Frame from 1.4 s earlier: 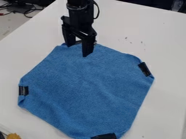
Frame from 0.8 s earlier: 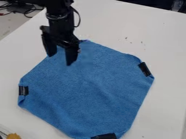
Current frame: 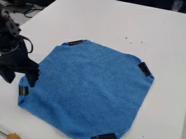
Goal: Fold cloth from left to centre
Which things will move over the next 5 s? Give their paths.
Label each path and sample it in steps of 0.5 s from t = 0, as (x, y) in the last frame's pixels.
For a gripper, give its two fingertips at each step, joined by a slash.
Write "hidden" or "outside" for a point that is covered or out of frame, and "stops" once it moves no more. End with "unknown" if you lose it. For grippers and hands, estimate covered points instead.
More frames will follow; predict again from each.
blue cloth with black tape: (85, 89) (85, 89) (85, 89) (84, 88) (83, 88) (80, 88) (85, 87) (93, 86) (97, 86) stops
black robot gripper: (10, 83)/(32, 87) (8, 88)/(29, 92) (7, 92)/(27, 95) (14, 92)/(24, 94) (19, 91)/(23, 92) (18, 85)/(21, 86) (38, 78)/(41, 79) (65, 72)/(67, 72) (83, 70)/(86, 70) (86, 73)/(92, 74) (81, 73)/(100, 75)

